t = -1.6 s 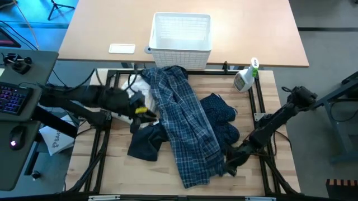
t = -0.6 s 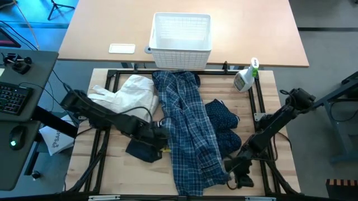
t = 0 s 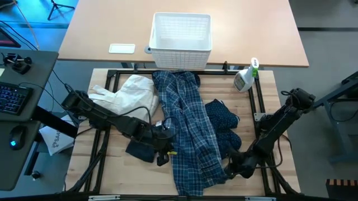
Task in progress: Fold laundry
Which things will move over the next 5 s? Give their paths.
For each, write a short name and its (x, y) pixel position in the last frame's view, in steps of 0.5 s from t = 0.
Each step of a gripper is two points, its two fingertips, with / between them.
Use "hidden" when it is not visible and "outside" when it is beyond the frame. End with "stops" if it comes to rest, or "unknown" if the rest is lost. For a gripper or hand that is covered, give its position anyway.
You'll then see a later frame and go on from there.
blue plaid pants: (189, 135) (188, 134) (188, 134) (188, 134) (188, 134) (188, 134) (188, 134) (189, 132) (191, 130) (193, 128) (193, 128)
robot's left gripper: (174, 149)/(175, 152) (174, 150)/(174, 153) (167, 149)/(167, 152) (167, 141)/(168, 144) (153, 103)/(154, 106) (145, 96)/(146, 99) (150, 90)/(151, 92) (149, 76)/(151, 79) (148, 73)/(150, 75) (152, 78)/(154, 81) (158, 85)/(159, 88)
robot's right gripper: (226, 172)/(226, 172) (216, 187)/(216, 187) (229, 180)/(229, 180) (213, 120)/(213, 120) (208, 85)/(212, 83) (201, 83)/(206, 83) (197, 83)/(201, 82) (199, 70)/(199, 70) (207, 61)/(207, 61) (218, 63)/(222, 60) (209, 89)/(212, 84)

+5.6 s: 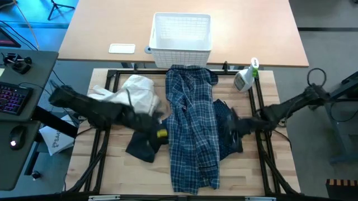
blue plaid pants: (193, 128) (193, 128) (193, 128) (193, 128) (192, 127) (192, 128) (191, 129) (191, 121) (191, 111) (189, 98) (188, 91)
robot's left gripper: (168, 138)/(167, 141) (176, 178)/(171, 185) (181, 177)/(175, 182) (187, 169)/(182, 174) (189, 177)/(189, 177) (188, 170)/(188, 170) (186, 183)/(186, 183) (189, 141)/(189, 141) (171, 108)/(171, 108) (171, 79)/(171, 79) (170, 60)/(170, 60)
robot's right gripper: (220, 144)/(219, 138) (222, 177)/(216, 170) (221, 182)/(213, 178) (212, 178)/(209, 175) (202, 177)/(202, 177) (202, 174)/(202, 174) (205, 182)/(205, 182) (209, 136)/(209, 136) (208, 114)/(208, 114) (203, 74)/(203, 74) (196, 65)/(196, 65)

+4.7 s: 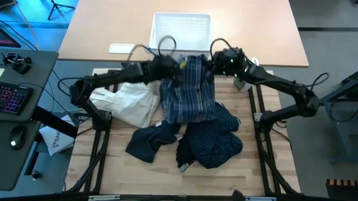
blue plaid pants: (189, 91) (188, 92) (187, 92) (186, 93) (185, 93) (184, 93) (184, 92) (184, 92) (184, 92) (183, 93) (183, 95)
robot's left gripper: (177, 67)/(177, 67) (169, 67)/(169, 67) (166, 62)/(167, 63) (166, 76)/(168, 79) (163, 108)/(163, 111) (170, 111)/(172, 115) (171, 117)/(173, 121) (177, 112)/(177, 112) (165, 112)/(165, 112) (152, 121)/(152, 124) (184, 103)/(184, 104)
robot's right gripper: (202, 62)/(202, 62) (195, 69)/(195, 69) (195, 69)/(197, 66) (197, 76)/(199, 72) (193, 106)/(194, 103) (196, 111)/(196, 108) (201, 116)/(201, 113) (196, 122)/(196, 117) (196, 122)/(197, 114) (205, 125)/(205, 120) (196, 103)/(196, 103)

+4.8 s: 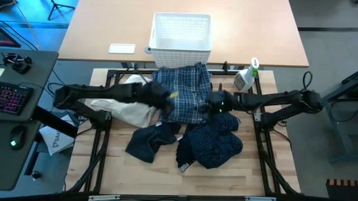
blue plaid pants: (183, 94) (182, 97) (183, 100) (187, 100) (189, 102) (188, 104) stops
navy polka-dot garment: (214, 136) (214, 138) (214, 139) (216, 140) (216, 142) stops
dark teal garment: (152, 140) (150, 143) (148, 145) stops
robot's left gripper: (176, 106)/(177, 108) (174, 120)/(174, 120) (178, 100)/(178, 100) (182, 96)/(182, 96) (180, 107)/(180, 107) (171, 113)/(171, 113) (175, 100)/(175, 100) (173, 85)/(173, 85) (176, 95)/(176, 95) (169, 100)/(169, 100) (163, 114)/(163, 114)
robot's right gripper: (198, 110)/(199, 108) (203, 115)/(203, 115) (198, 99)/(198, 99) (208, 109)/(208, 109) (206, 92)/(206, 92) (210, 105)/(210, 105) (201, 98)/(201, 98) (202, 95)/(202, 95) (201, 108)/(201, 108) (203, 94)/(203, 94) (202, 102)/(202, 102)

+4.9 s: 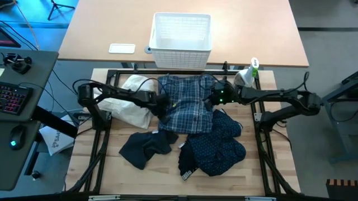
blue plaid pants: (186, 104) (186, 104) (186, 103) (185, 99) (184, 97) (185, 98) (185, 100) (186, 101) (188, 103) (192, 109) (192, 111)
robot's left gripper: (163, 115)/(163, 116) (169, 115)/(169, 117) (172, 122)/(171, 129) (180, 118)/(180, 124) (183, 112)/(182, 121) (175, 112)/(176, 120) (178, 125)/(178, 126) (179, 119)/(179, 119) (182, 118)/(182, 118) (175, 103)/(176, 106) (182, 125)/(182, 126)
robot's right gripper: (202, 100)/(202, 100) (199, 126)/(198, 120) (198, 135)/(197, 126) (196, 119)/(196, 118) (194, 110)/(194, 110) (195, 119)/(195, 119) (197, 115)/(197, 115) (192, 111)/(191, 101) (190, 122)/(189, 117) (196, 130)/(196, 130) (201, 118)/(201, 117)

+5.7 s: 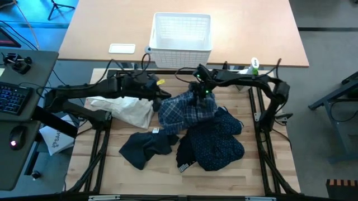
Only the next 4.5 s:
blue plaid pants: (186, 111) (189, 106) (190, 104) stops
robot's left gripper: (171, 96)/(171, 96) (178, 108)/(178, 108) (173, 99)/(173, 99) (174, 101)/(174, 101) (165, 95)/(165, 95) (170, 102)/(170, 102) (172, 86)/(172, 86) (171, 99)/(171, 99) (172, 88)/(172, 88) (179, 96)/(179, 96)
robot's right gripper: (189, 104)/(189, 103) (191, 96)/(190, 94) (199, 81)/(200, 76) (201, 93)/(201, 92) (204, 84)/(205, 84) (201, 102)/(201, 101) (195, 91)/(195, 91) (200, 93)/(201, 92) (206, 85)/(207, 85) (209, 106)/(219, 104)

